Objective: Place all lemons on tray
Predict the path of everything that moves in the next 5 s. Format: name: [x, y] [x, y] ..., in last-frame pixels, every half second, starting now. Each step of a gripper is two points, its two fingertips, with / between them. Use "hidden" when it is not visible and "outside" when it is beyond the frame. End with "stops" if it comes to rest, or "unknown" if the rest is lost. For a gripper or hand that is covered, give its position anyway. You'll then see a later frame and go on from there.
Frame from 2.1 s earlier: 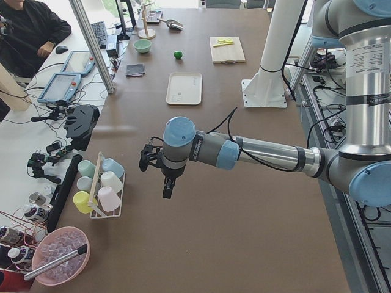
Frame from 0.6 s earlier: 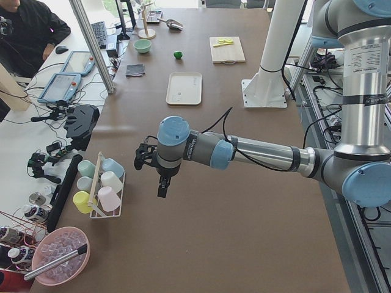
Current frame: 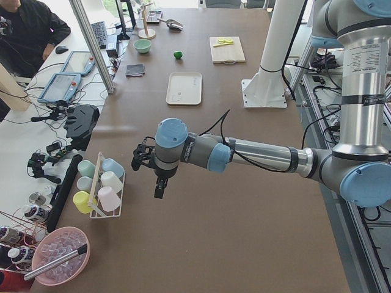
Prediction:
robot's left gripper: [159, 195]/[165, 174] [157, 196]/[163, 175] [155, 193]/[161, 172] [151, 184]/[155, 163] [149, 179]/[154, 159] [149, 179]/[154, 158] [151, 170]/[155, 151] [152, 157]/[155, 139] [151, 154]/[154, 136] stops
robot's right gripper: [200, 7]/[199, 3] [198, 6]/[198, 2] [196, 7]/[196, 3] [187, 9]/[188, 6] [180, 27]/[183, 23] [177, 47]/[181, 42] [174, 53]/[178, 48] [175, 56]/[180, 51] [177, 59]/[181, 53] [177, 60]/[179, 56] [172, 58]/[174, 55]

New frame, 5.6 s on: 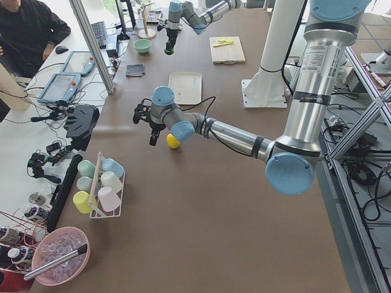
green lime: [169, 51] [170, 48] [172, 45] [173, 45] [175, 47] [176, 50] [179, 54] [180, 57] [181, 58] [182, 59] hidden
robot's left gripper: [153, 144]/[158, 129] [153, 143]/[163, 131] [158, 137]/[172, 128] [163, 135]/[177, 130] [162, 136]/[177, 131] [163, 139]/[177, 134] [163, 141]/[178, 136] [165, 144]/[178, 139] [167, 127]/[177, 121] [171, 105]/[177, 97] [176, 97]/[178, 87]
robot's right gripper: [167, 56]/[170, 53] [166, 54]/[169, 52] [169, 49]/[172, 46] [171, 49]/[174, 46] [171, 49]/[174, 46] [173, 52]/[176, 49] [178, 60]/[180, 56] [179, 62]/[182, 59] [180, 63]/[182, 59] [181, 66]/[183, 62] [176, 72]/[178, 68]

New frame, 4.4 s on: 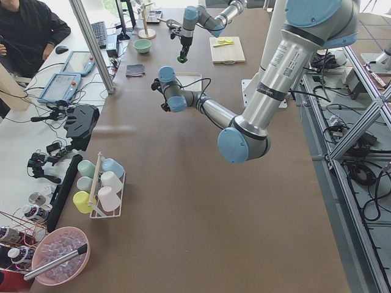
green lime: [182, 59] hidden hidden hidden hidden [180, 77] stops
robot's left gripper: [169, 110]/[176, 102] [175, 97]/[178, 88] [178, 96]/[181, 87] [183, 95]/[186, 86] [184, 95]/[187, 86] [183, 96]/[186, 88] [180, 93]/[185, 83] [167, 93]/[172, 81] [151, 101]/[155, 89] [146, 134]/[151, 119] [158, 180]/[164, 162]
robot's right gripper: [181, 65]/[183, 61] [177, 70]/[179, 66] [175, 77]/[177, 73] [177, 79]/[178, 75] [179, 81]/[180, 77] [180, 83]/[182, 77] [177, 80]/[180, 74] [168, 64]/[170, 59] [162, 50]/[164, 44] [166, 34]/[166, 29] [180, 25]/[178, 19]

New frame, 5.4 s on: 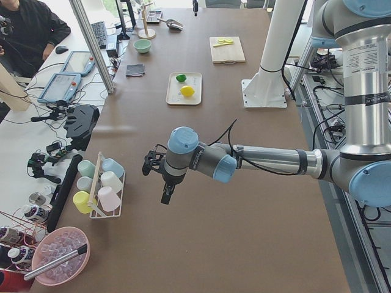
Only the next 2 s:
robot's right gripper: [194, 19]/[192, 15] [200, 12]/[200, 8] [202, 11]/[202, 6] stops

